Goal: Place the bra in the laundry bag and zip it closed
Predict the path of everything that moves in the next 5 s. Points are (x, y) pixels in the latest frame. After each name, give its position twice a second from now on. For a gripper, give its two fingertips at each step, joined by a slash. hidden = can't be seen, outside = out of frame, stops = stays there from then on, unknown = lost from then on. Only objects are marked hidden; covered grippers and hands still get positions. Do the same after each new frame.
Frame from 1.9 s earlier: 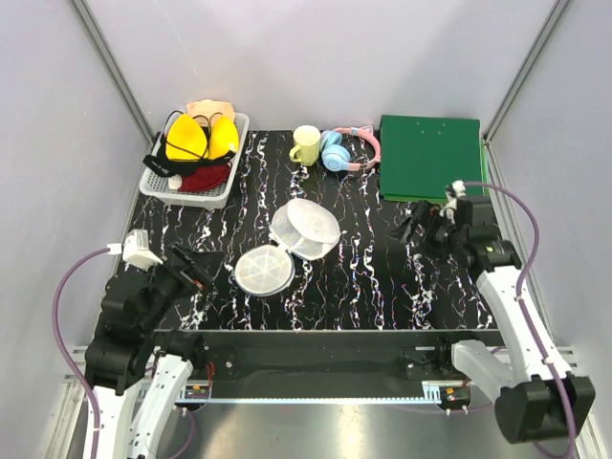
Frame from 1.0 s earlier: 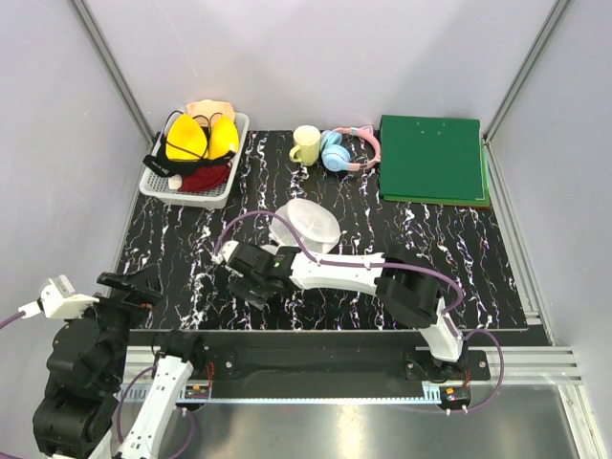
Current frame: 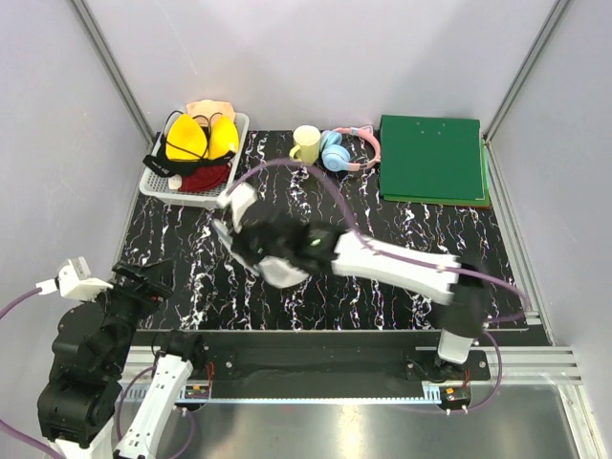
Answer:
white mesh laundry bag: (268, 257) (283, 272) (303, 278) (330, 273) (357, 268) (371, 266) stops
yellow bra with black straps: (200, 140) (200, 140) (200, 140) (200, 140) (200, 140) (200, 140) (200, 140) (200, 140) hidden hidden (268, 262)
robot's left gripper: (150, 275)/(171, 258) (201, 266)/(220, 255) (232, 285)/(252, 272) (255, 261)/(275, 251) (232, 190)/(255, 173) (193, 162)/(208, 145) (212, 145)/(237, 130) (218, 146)/(226, 142) (202, 85)/(202, 85) (252, 189)/(252, 189) (276, 246)/(276, 246)
robot's right gripper: (235, 247)/(235, 247) (306, 247)/(306, 247) (344, 262)/(344, 262) (395, 253)/(395, 253) (390, 239)/(423, 251) (368, 234)/(402, 241) (359, 218)/(392, 221) (364, 228)/(397, 231) (359, 232)/(391, 235) (350, 230)/(379, 234) (349, 251)/(378, 257)

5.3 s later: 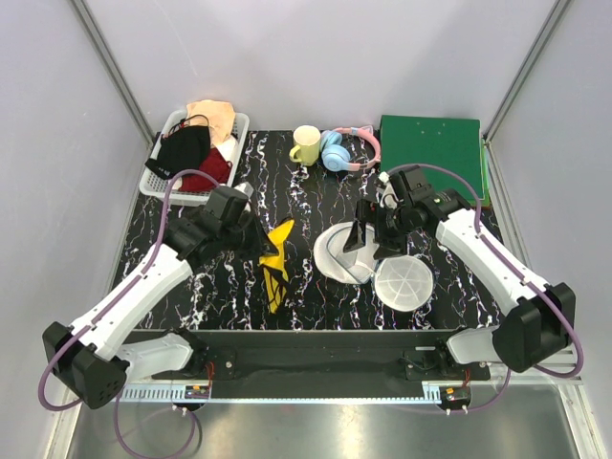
yellow bra with black straps: (275, 264) (287, 264) (274, 282) (258, 284) (263, 291) (263, 285) (263, 285) (263, 285) (261, 289) (261, 289) (262, 281)
robot's left gripper: (276, 252)/(276, 252) (287, 253)/(287, 253) (262, 262)/(262, 262) (239, 261)/(239, 261) (247, 279)/(249, 278) (247, 293)/(266, 283) (249, 273)/(273, 262) (229, 290)/(248, 269) (234, 307)/(246, 289) (243, 299)/(245, 296) (242, 284)/(242, 284)
robot's right gripper: (345, 250)/(373, 257) (337, 255)/(364, 260) (334, 256)/(360, 261) (293, 279)/(316, 282) (278, 295)/(287, 297) (275, 262)/(286, 265) (293, 257)/(316, 257) (280, 264)/(302, 265) (280, 296)/(290, 295) (285, 289)/(293, 289) (283, 278)/(307, 271)

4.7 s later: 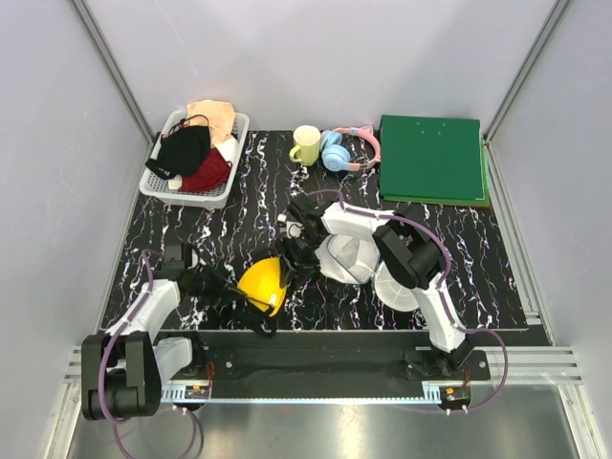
yellow bra with black straps: (262, 287) (262, 278) (256, 284) (250, 289) (240, 292) (247, 285) (308, 239) (377, 205) (394, 213) (381, 214) (364, 228)
robot's left gripper: (243, 294)/(243, 294) (241, 277)/(241, 277) (239, 272)/(239, 272) (237, 277)/(237, 277) (233, 275)/(233, 275) (226, 276)/(229, 258) (215, 235)/(232, 216) (304, 216)/(322, 211) (319, 233)/(333, 230) (328, 246)/(331, 246) (326, 239)/(326, 239)
robot's right gripper: (282, 286)/(297, 286) (277, 274)/(300, 260) (247, 298)/(265, 269) (233, 287)/(256, 262) (233, 291)/(254, 273) (245, 284)/(245, 284) (310, 234)/(310, 234) (403, 204)/(403, 204) (412, 215)/(412, 215) (395, 208)/(395, 208) (376, 232)/(376, 232)

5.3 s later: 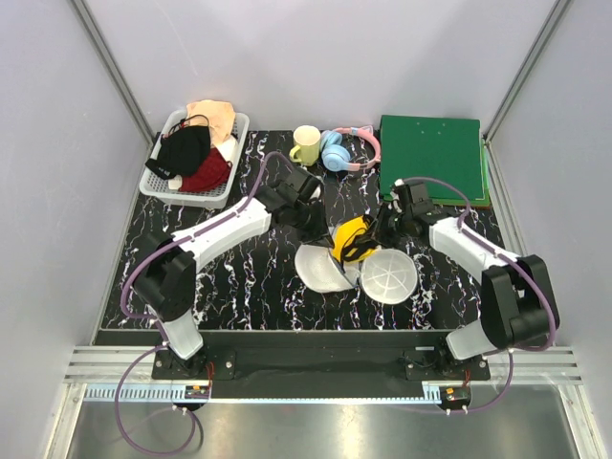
white mesh laundry bag: (354, 270) (349, 268) (343, 267) (349, 263) (348, 260) (352, 260) (354, 258) (351, 257) (347, 256) (339, 264) (337, 262)
yellow bra with black straps: (354, 240) (346, 244) (341, 249) (335, 257) (338, 258) (344, 259) (344, 259) (342, 260) (340, 262) (339, 267) (335, 271)
robot's left gripper: (333, 245)/(333, 245) (319, 257)/(336, 254) (284, 298)/(287, 297) (299, 284)/(300, 283) (273, 292)/(288, 289) (314, 231)/(324, 230) (347, 248)/(350, 248) (333, 261)/(335, 261) (324, 241)/(341, 244) (324, 240)/(344, 247) (348, 248)/(374, 259)
robot's right gripper: (360, 243)/(360, 243) (342, 250)/(342, 250) (341, 253)/(341, 253) (325, 276)/(325, 276) (317, 267)/(341, 273) (382, 241)/(410, 255) (402, 237)/(418, 247) (403, 242)/(403, 242) (389, 221)/(389, 221) (376, 224)/(376, 224) (365, 229)/(365, 229)

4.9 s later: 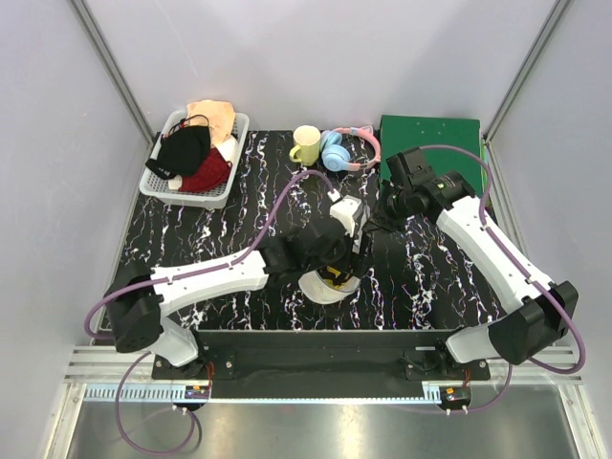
white mesh laundry bag: (336, 262) (340, 262) (326, 260) (321, 264) (322, 262) (318, 263) (318, 261) (317, 260) stops
yellow bra with black straps: (336, 271) (331, 271) (316, 273) (312, 276) (312, 275) (310, 273) hidden hidden hidden hidden hidden
robot's left gripper: (347, 249)/(373, 260) (349, 243)/(349, 243) (322, 252)/(322, 252) (317, 262)/(317, 262) (316, 260)/(316, 260) (286, 251)/(300, 245) (305, 278)/(313, 279) (321, 270)/(332, 271) (315, 269)/(328, 270) (314, 260)/(321, 260) (299, 266)/(299, 266)
robot's right gripper: (365, 229)/(365, 229) (357, 227)/(367, 234) (353, 252)/(369, 273) (335, 266)/(343, 282) (336, 269)/(344, 287) (332, 266)/(332, 266) (327, 261)/(327, 261) (329, 261)/(329, 261) (328, 257)/(328, 257) (327, 254)/(327, 255) (333, 257)/(333, 257)

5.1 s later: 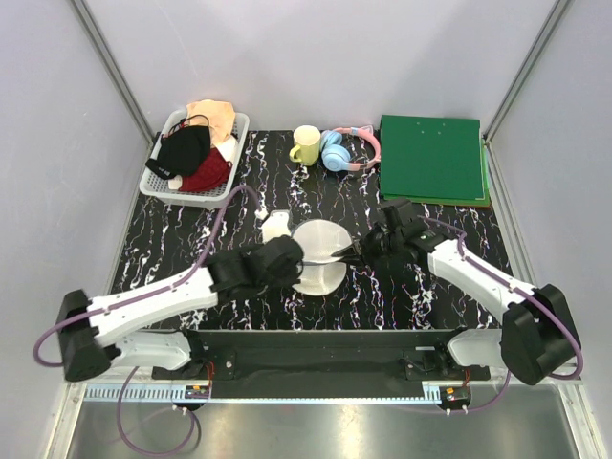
white mesh laundry bag: (319, 256) (306, 257) (307, 272) (309, 266) (309, 249) (307, 239) (312, 242) stops
robot's left gripper: (295, 269)/(295, 269) (313, 279)/(313, 279) (334, 275)/(334, 275) (332, 273)/(332, 273) (286, 263)/(286, 263) (309, 250)/(309, 250) (313, 253)/(313, 253) (273, 255)/(273, 255) (302, 258)/(302, 258) (315, 260)/(315, 260) (306, 256)/(306, 256)
robot's right gripper: (336, 257)/(336, 257) (331, 227)/(347, 233) (337, 254)/(354, 275) (328, 256)/(328, 256) (324, 223)/(324, 223) (328, 226)/(355, 234) (312, 237)/(320, 242) (327, 232)/(327, 232) (312, 217)/(338, 221) (319, 235)/(342, 251) (323, 240)/(323, 240)

